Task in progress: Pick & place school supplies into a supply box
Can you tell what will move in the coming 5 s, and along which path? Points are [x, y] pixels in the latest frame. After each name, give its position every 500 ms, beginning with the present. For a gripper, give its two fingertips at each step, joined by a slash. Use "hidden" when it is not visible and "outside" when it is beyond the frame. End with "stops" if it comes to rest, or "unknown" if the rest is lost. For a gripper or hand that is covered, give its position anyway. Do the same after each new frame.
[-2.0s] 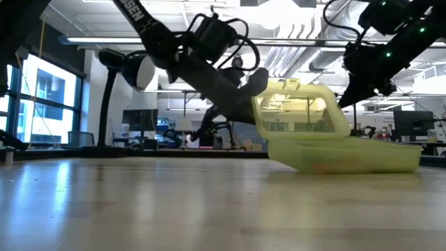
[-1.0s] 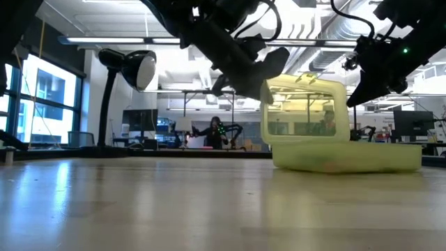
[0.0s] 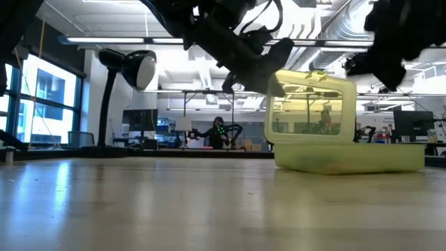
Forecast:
yellow-green plastic supply box: [339, 128] [341, 128] [344, 132] [348, 144] [340, 147] [331, 150] [323, 153] [319, 153] [316, 153] [314, 152] [311, 152]
robot's left gripper: [282, 93]/[283, 93] [295, 89]/[296, 89] [310, 77]/[311, 77] [311, 99]/[312, 98] [313, 128]/[314, 127] [315, 119]/[316, 118] [354, 82]/[355, 81] [374, 109]/[375, 108] [344, 124]/[344, 123] [358, 102]/[359, 102] [339, 130]/[339, 130]
robot's right gripper: [350, 82]/[350, 82] [338, 50]/[338, 50] [362, 89]/[362, 89] [371, 118]/[371, 118] [383, 141]/[383, 141] [371, 144]/[371, 144] [360, 150]/[360, 150] [351, 145]/[351, 145] [347, 142]/[347, 142] [344, 140]/[344, 140] [338, 134]/[338, 134]

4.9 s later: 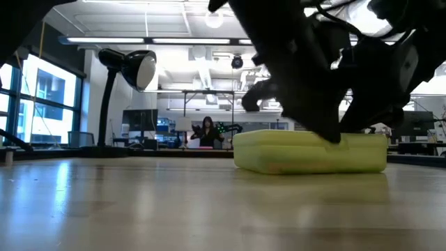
yellow-green plastic supply box: [310, 152] [314, 152] [317, 152] [317, 152] [317, 152] [315, 152] [317, 151] [319, 152] stops
robot's left gripper: [336, 136]/[336, 136] [324, 145]/[324, 145] [311, 148]/[312, 148] [313, 147]/[314, 147] [314, 144]/[314, 144] [310, 146]/[310, 146] [313, 142]/[313, 142] [311, 143]/[311, 143] [314, 131]/[314, 131] [258, 63]/[259, 63] outside
robot's right gripper: [340, 136]/[340, 136] [338, 131]/[338, 131] [340, 128]/[340, 128] [331, 122]/[331, 122] [315, 132]/[315, 132] [317, 140]/[317, 140] [319, 142]/[319, 142] [322, 141]/[322, 141] [322, 132]/[322, 132] [324, 82]/[324, 82] [353, 11]/[353, 11]

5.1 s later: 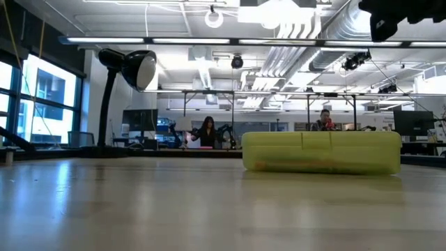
robot's left gripper: outside [120, 6]/[121, 4] [135, 22]/[133, 18] [121, 23]/[119, 20] [122, 37]/[120, 34] [119, 87]/[118, 85] [118, 90]/[117, 88] stops
robot's right gripper: [360, 6]/[360, 6] [370, 3]/[370, 3] outside outside outside [388, 16]/[388, 16] stops

